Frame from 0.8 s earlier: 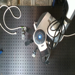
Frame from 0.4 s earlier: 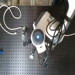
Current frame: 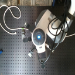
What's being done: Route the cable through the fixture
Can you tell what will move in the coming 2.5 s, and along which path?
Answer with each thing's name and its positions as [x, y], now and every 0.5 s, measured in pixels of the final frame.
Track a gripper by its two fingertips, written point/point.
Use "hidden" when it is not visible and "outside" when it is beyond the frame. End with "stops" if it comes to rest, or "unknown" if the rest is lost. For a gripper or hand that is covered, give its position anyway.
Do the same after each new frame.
white cable: [22, 28] [22, 27] [21, 27] [20, 25] [20, 25] [20, 25]
robot's right gripper: [39, 38]/[39, 37] [39, 37]/[39, 36] [39, 36]/[39, 35] [38, 33]/[38, 33] [37, 33]/[38, 32] [37, 31]/[38, 31]

